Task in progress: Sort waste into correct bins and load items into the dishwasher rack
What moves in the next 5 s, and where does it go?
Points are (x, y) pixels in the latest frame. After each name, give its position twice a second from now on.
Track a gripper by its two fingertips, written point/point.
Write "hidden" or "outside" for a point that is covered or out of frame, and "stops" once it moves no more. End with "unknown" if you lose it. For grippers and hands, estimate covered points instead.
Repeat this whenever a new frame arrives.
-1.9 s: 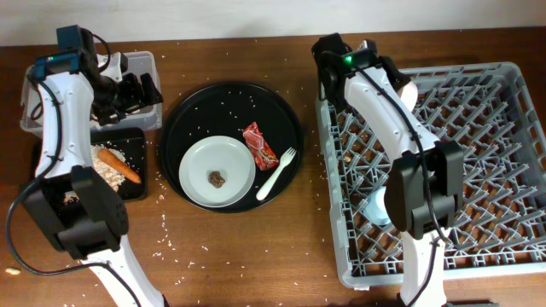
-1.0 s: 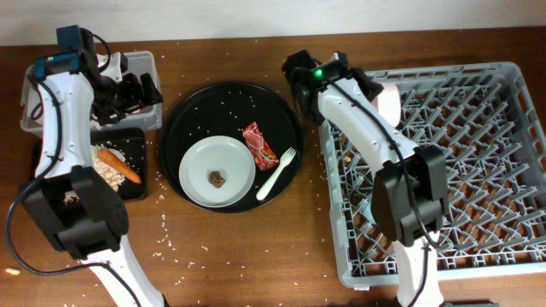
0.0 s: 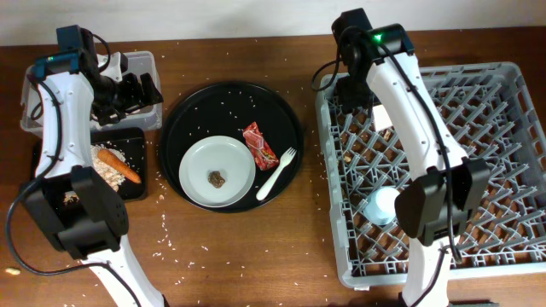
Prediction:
pale pink bowl: (386, 107) (385, 109) (371, 111) (359, 118) (357, 126) stops
red wrapper: (260, 146) (260, 146) (260, 146) (260, 146) (260, 146) (260, 146) (260, 146) (260, 146) (260, 148) (263, 155) (266, 160)
robot's left gripper: (128, 115)/(162, 99) (128, 115)/(162, 99) (128, 115)/(162, 99) (128, 115)/(162, 99) (128, 115)/(162, 99) (128, 115)/(162, 99) (128, 115)/(162, 99) (161, 103)/(188, 93) (254, 126)/(278, 141) (248, 128)/(266, 139) (247, 138)/(254, 142)
robot's right gripper: (352, 106)/(380, 99) (351, 95)/(381, 90) (325, 106)/(353, 100) (335, 84)/(367, 78) (309, 93)/(340, 85) (281, 96)/(311, 89) (252, 137)/(277, 130) (372, 82)/(412, 87) (373, 91)/(413, 96) stops

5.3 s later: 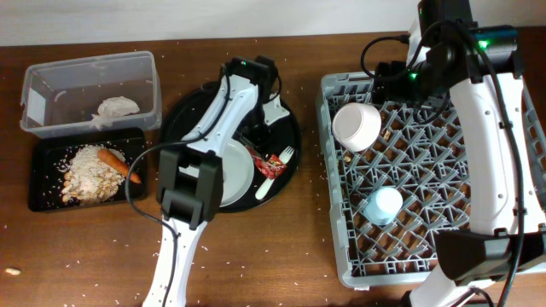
red wrapper: (266, 163) (270, 156) (279, 139) (227, 127) (174, 116) (132, 107) stops
light grey plate: (217, 171) (222, 168) (223, 171) (223, 171) (223, 171) (223, 171) (222, 170) (218, 164) (210, 141) (145, 126) (95, 127)
brown food scrap: hidden (221, 176) (222, 178) (222, 178) (222, 178) (222, 178) (222, 178) hidden hidden (101, 147) (96, 149)
robot's left gripper: (248, 141)/(269, 158) (255, 135)/(267, 145) (265, 120)/(265, 120) (170, 61)/(170, 61) (73, 72)/(117, 65) (221, 87)/(257, 98) (243, 155)/(272, 164) (251, 168)/(252, 168) (250, 152)/(250, 152) (181, 110)/(181, 110) (113, 118)/(113, 118)

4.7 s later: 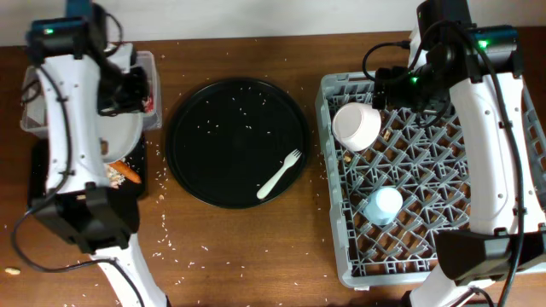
light grey plate: (103, 127) (90, 126) (127, 101) (172, 105) (222, 129) (241, 139) (243, 142) (299, 80) (465, 83) (427, 113) (423, 122)
robot's left gripper: (144, 109)/(144, 109) (98, 112)/(98, 112) (114, 98)/(114, 98) (233, 87)/(233, 87) (227, 111)/(258, 118) (157, 74)/(199, 70) (153, 74)/(197, 70) stops
robot's right gripper: (375, 101)/(419, 106) (374, 102)/(420, 108) (373, 101)/(420, 107) (373, 101)/(420, 107) (351, 79)/(396, 83) (269, 128)/(293, 126) (271, 139)/(271, 138) (339, 76)/(339, 76) (518, 64)/(518, 64) (463, 96)/(468, 96) (428, 68)/(469, 77)

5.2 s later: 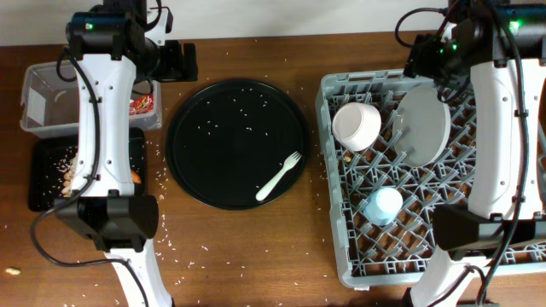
white plastic fork: (278, 177) (278, 177) (278, 177) (278, 177) (278, 177) (279, 168) (280, 153) (311, 144) (352, 138) (379, 134) (379, 134)
round black tray: (237, 144) (237, 144) (237, 144) (237, 144) (237, 144) (235, 147) (231, 154) stops
robot's right gripper: (411, 69)/(450, 79) (363, 69)/(400, 76) (303, 97)/(338, 99) (273, 142)/(292, 145) (278, 159)/(291, 164) (274, 172)/(287, 176) (277, 168)/(277, 168) (375, 88)/(376, 88) (391, 117)/(409, 114) (387, 102)/(439, 110) (384, 87)/(437, 87)

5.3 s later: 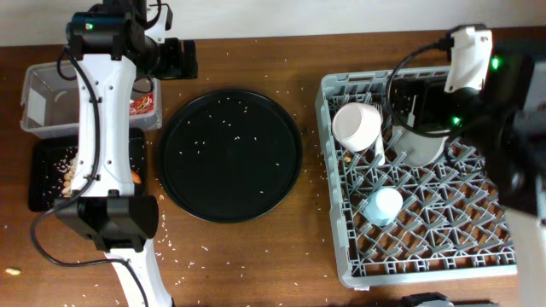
robot's left gripper: (153, 70)/(197, 67) (152, 71)/(197, 67) (152, 70)/(197, 67) (152, 70)/(197, 67) (152, 70)/(197, 67) (173, 93)/(219, 97) (167, 105)/(212, 108) (137, 184)/(185, 184) (134, 196)/(182, 195) stops
robot's right gripper: (389, 83)/(443, 78) (377, 165)/(423, 156) (375, 186)/(419, 180) stops

